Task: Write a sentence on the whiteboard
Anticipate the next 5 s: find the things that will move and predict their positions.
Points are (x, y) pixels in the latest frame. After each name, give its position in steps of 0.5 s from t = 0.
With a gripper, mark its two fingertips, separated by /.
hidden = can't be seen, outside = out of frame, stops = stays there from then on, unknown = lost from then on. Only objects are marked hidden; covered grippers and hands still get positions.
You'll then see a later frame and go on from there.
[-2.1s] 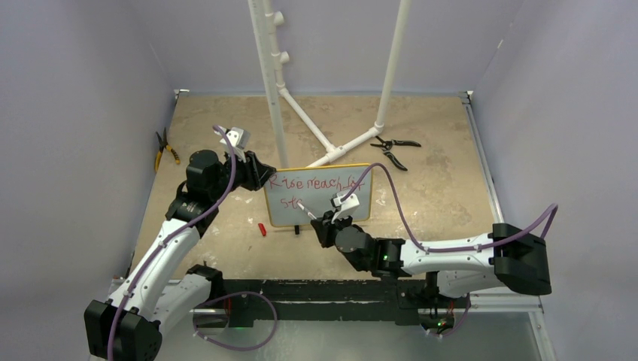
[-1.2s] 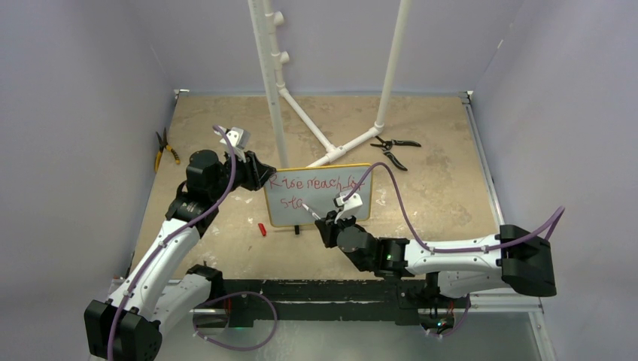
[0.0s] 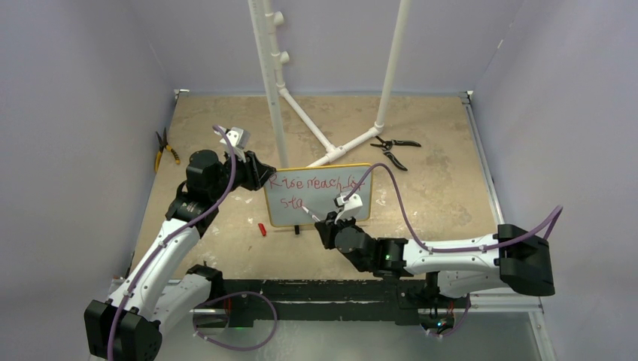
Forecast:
white marker pen: (317, 219) (323, 214) (323, 217) (324, 219) (324, 221) (325, 219) (327, 216) (329, 215) (330, 216) stops
robot's right gripper: (318, 221)/(320, 221) (322, 216)/(324, 215) (320, 215)/(322, 214) (323, 217)/(325, 216) (323, 223)/(325, 222) (324, 220)/(326, 219) (326, 218)/(328, 217) (327, 217)/(329, 216) (328, 219)/(330, 219) (329, 218)/(331, 218) (334, 218)/(335, 218)

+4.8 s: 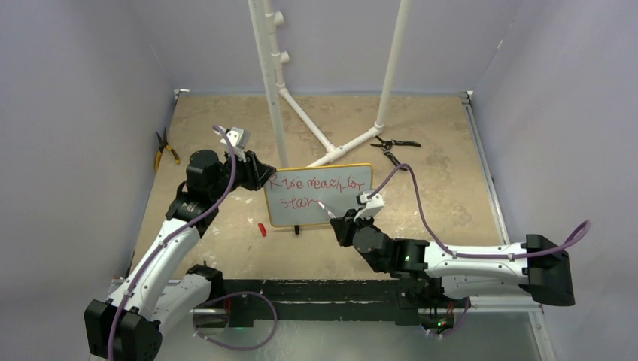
white marker pen: (333, 216) (337, 212) (333, 210) (336, 214) (340, 218) (342, 215) (342, 218) (343, 220) (340, 220) (342, 220) (348, 223)
robot's right gripper: (333, 218)/(335, 218) (336, 214)/(338, 214) (332, 211)/(334, 211) (333, 220)/(335, 220) (339, 222)/(340, 221) (341, 217)/(343, 217) (338, 219)/(340, 218) (342, 222)/(343, 221) (340, 223)/(342, 223) (341, 220)/(342, 220) (347, 224)/(349, 224)

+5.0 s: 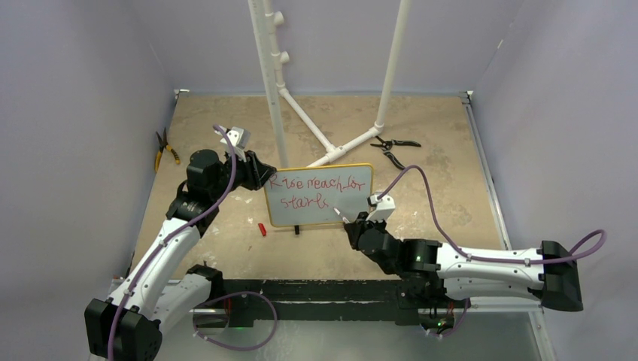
white marker pen: (348, 223) (348, 222) (341, 202) (315, 193) (297, 182) (288, 184) (283, 184) (282, 186) (283, 194) (285, 200) (298, 201)
robot's left gripper: (269, 165)/(275, 168) (269, 165)/(275, 168) (243, 173)/(259, 173) (252, 163)/(265, 165) (270, 164)/(278, 167) (274, 166)/(277, 167) (273, 167)/(273, 167) (276, 170)/(277, 170) (281, 181)/(282, 182) (283, 189)/(284, 190) (263, 185)/(275, 186)
robot's right gripper: (347, 224)/(349, 224) (347, 224)/(349, 224) (344, 206)/(345, 205) (316, 198)/(318, 196) (297, 184)/(299, 183) (286, 186)/(287, 184) (281, 191)/(283, 189) (278, 215)/(296, 197) (283, 214)/(292, 198) (279, 213)/(281, 208) (297, 207)/(297, 207)

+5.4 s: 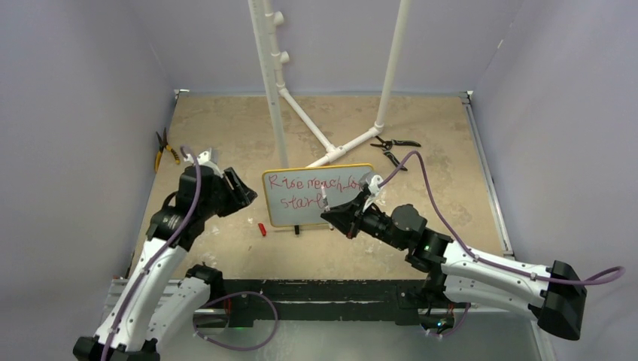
white marker pen: (327, 207) (327, 214) (327, 214) (326, 215) (321, 226) (294, 236) (282, 237) (280, 232) stops
red marker cap: (262, 229) (262, 229) (262, 229) (263, 229) (253, 225) (257, 203) (260, 196) (262, 199) stops
robot's left gripper: (241, 199)/(255, 193) (249, 226)/(260, 220) (255, 229)/(264, 225) (259, 225)/(264, 223) (250, 219)/(252, 218) (249, 191)/(251, 190) (257, 189)/(259, 189) (259, 192)/(260, 192) stops
robot's right gripper: (322, 212)/(323, 212) (323, 219)/(323, 219) (322, 220)/(322, 219) (322, 221)/(323, 221) (317, 231)/(317, 230) (288, 246)/(288, 246) (279, 242)/(279, 242) (280, 237)/(280, 237) stops

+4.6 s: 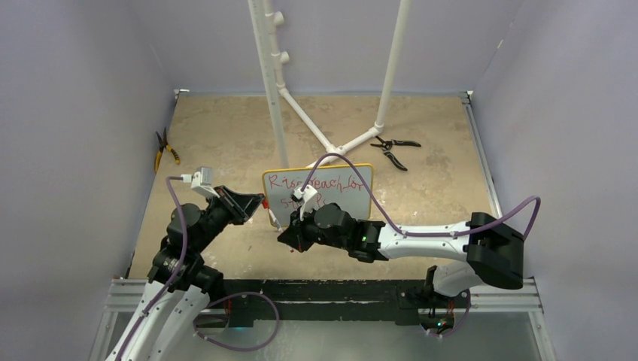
white marker pen: (280, 229) (279, 229) (279, 229) (278, 229) (277, 228) (275, 225) (279, 213) (284, 226) (283, 228) (283, 231) (285, 238)
red marker cap: (264, 202) (264, 203) (264, 203) (264, 203) (266, 206) (265, 206) (271, 192) (277, 207) (275, 210) (275, 214) (275, 221)
robot's left gripper: (261, 195)/(262, 194) (261, 195)/(262, 194) (261, 196)/(263, 195) (261, 196)/(263, 196) (261, 197)/(262, 197) (263, 200)/(264, 200) (256, 196)/(267, 197) (265, 190)/(280, 196) (273, 198)/(278, 201) (276, 204)/(278, 206) (277, 214)/(279, 215)
robot's right gripper: (279, 236)/(280, 236) (279, 236)/(279, 236) (278, 237)/(279, 237) (278, 236)/(278, 236) (275, 233)/(276, 232) (274, 229)/(274, 228) (276, 218)/(276, 218) (281, 228)/(281, 228) (279, 232)/(279, 231) (279, 234)/(280, 234) (282, 241)/(282, 241)

